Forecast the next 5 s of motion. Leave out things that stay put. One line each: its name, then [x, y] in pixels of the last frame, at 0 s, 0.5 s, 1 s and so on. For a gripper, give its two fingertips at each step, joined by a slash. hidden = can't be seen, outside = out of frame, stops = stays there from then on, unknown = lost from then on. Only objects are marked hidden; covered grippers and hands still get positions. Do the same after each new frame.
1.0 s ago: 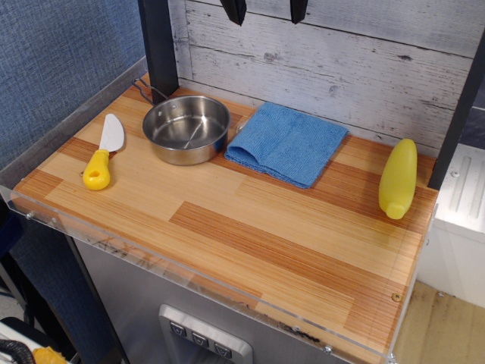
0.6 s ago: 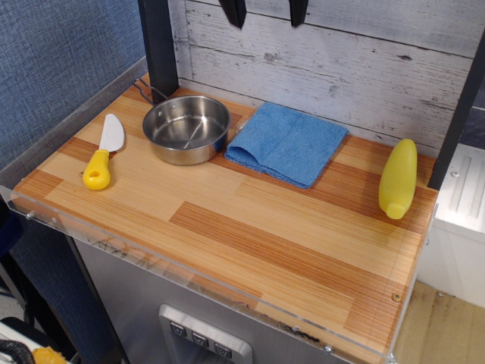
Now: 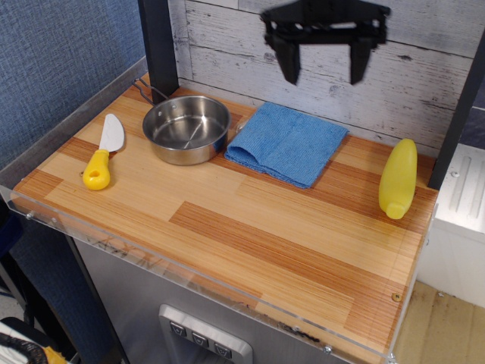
yellow toy banana: [399, 180] [399, 180] [399, 180] [399, 179] [399, 178] [397, 170] [396, 127] [331, 85] [245, 67] [203, 83] [187, 105]
black robot gripper: [293, 83]/[355, 83] [323, 151]/[386, 152] [352, 181]/[415, 183] [365, 187]/[417, 191] [377, 193]/[418, 199] [375, 184]/[417, 191] [371, 139]/[416, 146] [306, 100]/[351, 106] [224, 80]/[266, 85] [183, 95]/[225, 99] [169, 115]/[208, 121]

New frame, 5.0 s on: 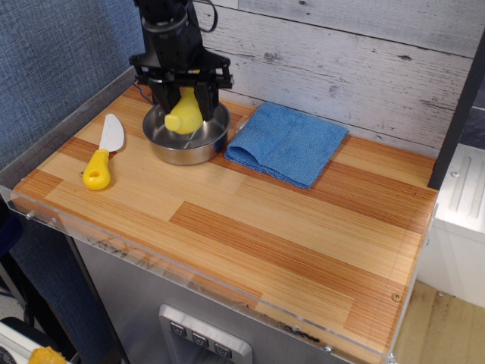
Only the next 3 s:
yellow toy banana: [187, 105] [184, 114] [183, 124] [181, 128] [183, 127] stops
black robot gripper: [169, 115]/[208, 121] [167, 125]/[205, 131] [167, 134]/[203, 141] [159, 138]/[202, 142] [157, 140]/[205, 143] [161, 106]/[212, 108] [177, 58]/[227, 60]

